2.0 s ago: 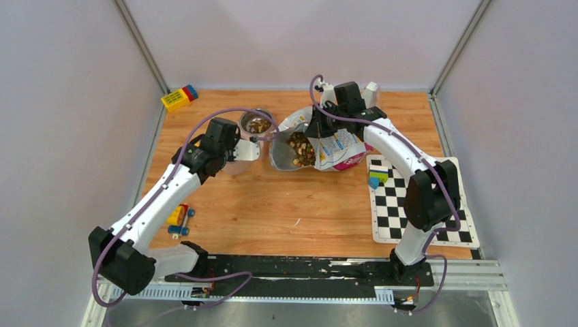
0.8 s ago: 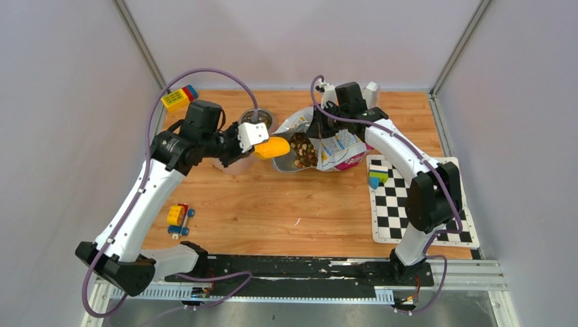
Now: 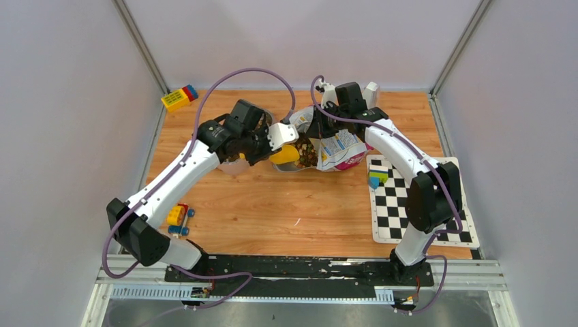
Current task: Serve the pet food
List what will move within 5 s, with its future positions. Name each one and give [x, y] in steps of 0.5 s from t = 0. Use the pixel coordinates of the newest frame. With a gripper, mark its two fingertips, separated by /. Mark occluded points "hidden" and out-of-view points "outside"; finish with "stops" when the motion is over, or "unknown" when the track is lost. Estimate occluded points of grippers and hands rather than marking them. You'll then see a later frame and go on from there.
yellow scoop: [272, 155] [275, 158] [282, 160] [285, 161] [288, 162] [285, 162] [281, 161] [284, 159] [289, 158] [292, 157] [292, 153]
robot's left gripper: [266, 153]/[268, 158] [272, 156]/[274, 160] [279, 161]/[282, 165] [279, 163]/[282, 168] [279, 162]/[285, 171] [282, 167]/[284, 171] [273, 162]/[276, 167] [277, 161]/[280, 165] [284, 159]/[287, 163] [291, 158]/[294, 161] [287, 154]/[291, 157]

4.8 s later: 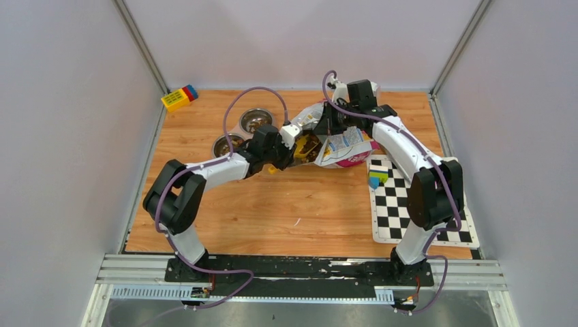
yellow scoop: [294, 154] [289, 150] [290, 153] [295, 154] [287, 148] [281, 151] [271, 153] [255, 147] [243, 132] [239, 122] [233, 119]
robot's left gripper: [289, 156]/[292, 159] [284, 152]/[287, 155] [282, 159]/[285, 162] [289, 162]/[292, 166] [279, 153]/[282, 157] [272, 157]/[275, 161] [262, 159]/[265, 164] [245, 153]/[248, 157] [234, 139]/[237, 142] [230, 126]/[234, 130] [225, 120]/[228, 124]

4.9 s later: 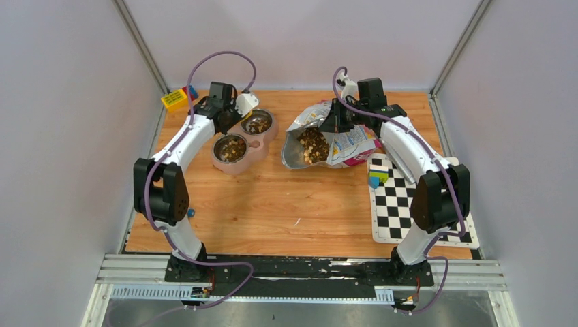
yellow scoop: [233, 119] hidden hidden [244, 125] [237, 118] [208, 120] [188, 130] [187, 148] [186, 157] stops
robot's left gripper: [224, 121]/[228, 126] [230, 118]/[232, 123] [229, 120]/[231, 125] [234, 121]/[234, 126] [235, 116]/[234, 121] [210, 114]/[213, 118] [186, 134]/[191, 136] [183, 154]/[188, 155] [181, 159]/[191, 162] [175, 152]/[197, 158] [216, 99]/[233, 120]

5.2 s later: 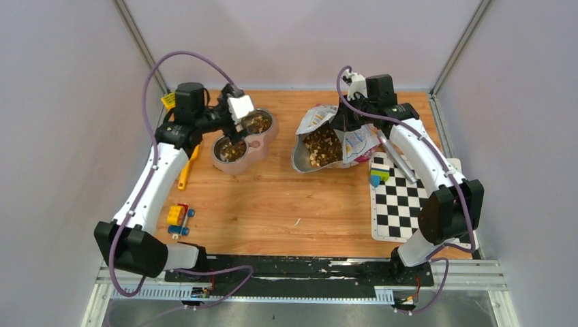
colourful pet food bag: [333, 141] [337, 141] [338, 145] [335, 158] [329, 164] [327, 162] [327, 158] [326, 156] [326, 149] [327, 140] [327, 140]
robot's left gripper: [245, 103]/[255, 129] [294, 118]/[291, 143] [311, 121]/[306, 140] [295, 128]/[293, 153] [291, 138]/[287, 164] [304, 142]/[300, 166] [319, 141]/[318, 162] [321, 146]/[322, 150] [313, 139]/[313, 139] [295, 124]/[295, 124] [293, 123]/[293, 123]
robot's right gripper: [330, 126]/[330, 125] [337, 122]/[338, 122] [342, 121]/[342, 121] [344, 126]/[344, 125] [336, 129]/[336, 129] [336, 117]/[337, 117] [337, 112]/[337, 111] [337, 110]/[337, 110] [336, 103]/[338, 101] [348, 82]/[364, 69] [374, 132]/[387, 116]

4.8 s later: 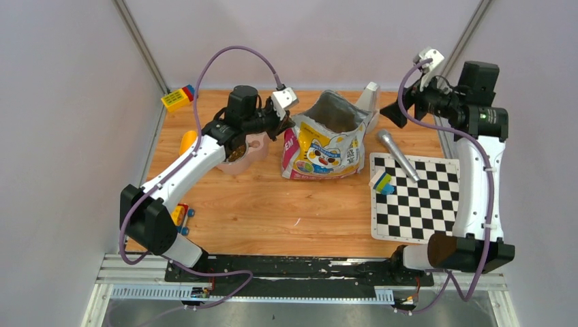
colourful pet food bag: [327, 140] [327, 140] [326, 139] [326, 139] [326, 140] [325, 148] [334, 156] [340, 163] stops
robot's left gripper: [293, 123]/[293, 123] [293, 123]/[293, 123] [291, 123]/[291, 123] [290, 123]/[290, 123] [290, 123]/[290, 123] [284, 122]/[284, 122] [271, 128]/[271, 128] [267, 124]/[275, 148] [276, 120]/[281, 146] [312, 131]/[313, 154] [324, 127]/[326, 149]
robot's right gripper: [379, 111]/[395, 96] [366, 143]/[376, 125] [365, 130]/[373, 114] [373, 125]/[378, 112] [366, 118]/[369, 109] [371, 113]/[371, 112] [375, 128]/[375, 127] [371, 139]/[372, 138] stops

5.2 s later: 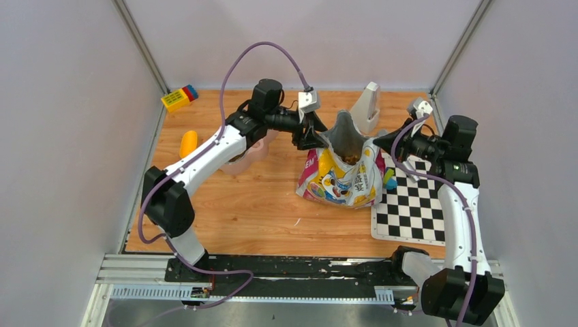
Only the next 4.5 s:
colourful pet food bag: [341, 165] [336, 168] [324, 174] [314, 174] [312, 173] stops
robot's left gripper: [328, 132]/[329, 146] [322, 140]/[322, 140] [288, 141]/[288, 141] [273, 149]/[273, 149] stops
robot's right gripper: [373, 140]/[374, 139] [380, 142]/[381, 141] [375, 159]/[375, 159] [371, 169]/[374, 158] [355, 165]/[360, 139] [346, 168]/[351, 144] [345, 160]/[347, 151] [347, 155]/[347, 154] [340, 164]/[345, 140] [340, 162]/[344, 141]

